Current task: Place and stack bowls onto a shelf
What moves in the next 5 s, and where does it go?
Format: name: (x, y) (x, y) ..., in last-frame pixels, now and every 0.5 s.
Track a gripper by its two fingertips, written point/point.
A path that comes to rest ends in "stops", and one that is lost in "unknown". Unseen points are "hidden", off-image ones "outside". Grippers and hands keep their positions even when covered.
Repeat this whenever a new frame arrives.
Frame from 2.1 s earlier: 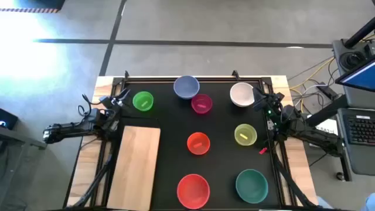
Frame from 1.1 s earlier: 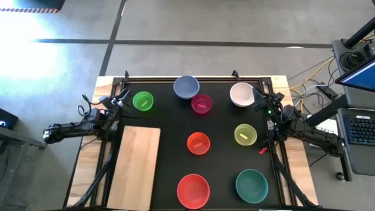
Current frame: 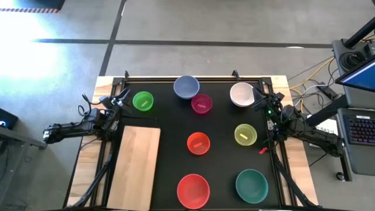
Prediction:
left gripper: (127, 88)/(130, 90) (127, 88)/(130, 90) (127, 88)/(130, 90) (127, 88)/(130, 90) (127, 88)/(130, 90) (127, 88)/(130, 90) (127, 87)/(130, 89) (129, 88)/(132, 90) (137, 97)/(140, 99) (142, 101)/(144, 102) (141, 103)/(144, 103)

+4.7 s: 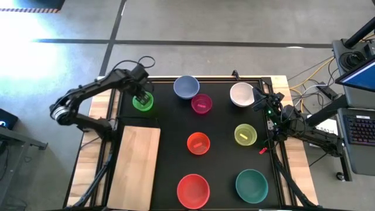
small green translucent bowl: (143, 101) (143, 101) (143, 101) (143, 101) (143, 101) (143, 103) (142, 100) (142, 94) (153, 105) (167, 121) (160, 145)
left gripper: (142, 103)/(145, 103) (141, 103)/(144, 103) (141, 106)/(149, 110) (141, 106)/(153, 112) (142, 106)/(156, 115) (146, 110)/(150, 112) (146, 106)/(149, 108) (146, 100)/(149, 101) (155, 112)/(157, 114) (166, 129)/(167, 132) (158, 154)/(158, 157)

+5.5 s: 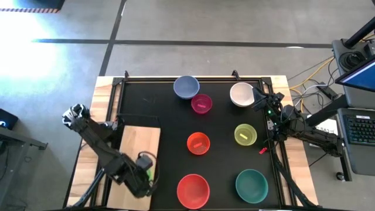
small green translucent bowl: (141, 175) hidden hidden (127, 194) stops
left gripper: (137, 184)/(137, 186) (131, 193)/(130, 195) (124, 201)/(123, 203) (129, 197)/(122, 206) (147, 176)/(140, 189) (166, 156)/(161, 172) (181, 146)/(177, 163) (189, 147)/(185, 163) (195, 147)/(191, 162) (196, 148)/(193, 159) (196, 148)/(194, 154)

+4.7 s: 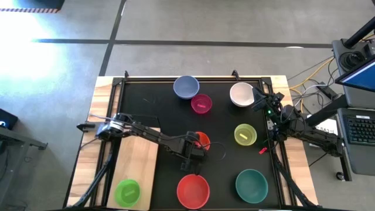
small orange translucent bowl: (198, 143) (197, 140) (192, 144) (162, 159) (139, 182) (125, 189) (126, 187) (126, 189) (126, 191) stops
left gripper: (196, 148)/(194, 158) (195, 148)/(195, 151) (189, 153)/(188, 156) (158, 169)/(156, 171) (132, 190)/(130, 192) (117, 196)/(115, 198) (121, 191)/(118, 195) (130, 187)/(124, 194) (139, 182)/(131, 192) (149, 173)/(140, 186) (161, 157)/(155, 172)

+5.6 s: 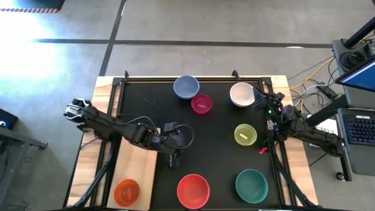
small yellow translucent bowl: (246, 135) (246, 135) (246, 135) (246, 135) (246, 135) (246, 135) (244, 138) (229, 152) (222, 160) (218, 162) (216, 163)
left gripper: (175, 139)/(172, 155) (175, 138)/(172, 154) (175, 136)/(173, 153) (175, 136)/(173, 153) (175, 137)/(172, 153) (175, 137)/(172, 153) (175, 138)/(172, 154) (180, 141)/(175, 157) (188, 147)/(181, 163) (196, 151)/(186, 166) (203, 153)/(195, 167)
right gripper: (253, 88)/(255, 87) (250, 97)/(252, 94) (247, 105)/(248, 101) (245, 123)/(244, 117) (245, 139)/(242, 132) (246, 143)/(244, 138) (245, 148)/(244, 145) (237, 160)/(236, 157) (234, 166)/(231, 164) (231, 166)/(229, 164) (229, 165)/(227, 163)

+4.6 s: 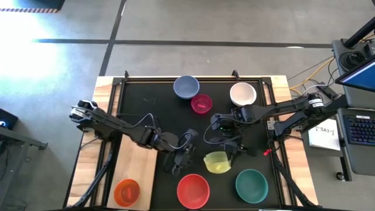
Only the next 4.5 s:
small yellow translucent bowl: (217, 162) (215, 163) (213, 161) (212, 153) (211, 139) (210, 124) (193, 126) (166, 141) (144, 163) (129, 185)
left gripper: (197, 151)/(187, 166) (205, 154)/(197, 167) (210, 155)/(205, 168) (208, 148)/(205, 162) (207, 139)/(205, 149) (206, 129)/(205, 134) (190, 134)/(190, 136) (165, 148)/(164, 151) (142, 170)/(140, 173) (124, 192)/(122, 194)
right gripper: (231, 166)/(229, 164) (229, 165)/(227, 163) (227, 162)/(223, 160) (223, 155)/(215, 153) (220, 142)/(215, 135) (217, 126)/(215, 114) (219, 117)/(218, 103) (223, 112)/(221, 98) (226, 114)/(224, 101) (227, 121)/(226, 107)

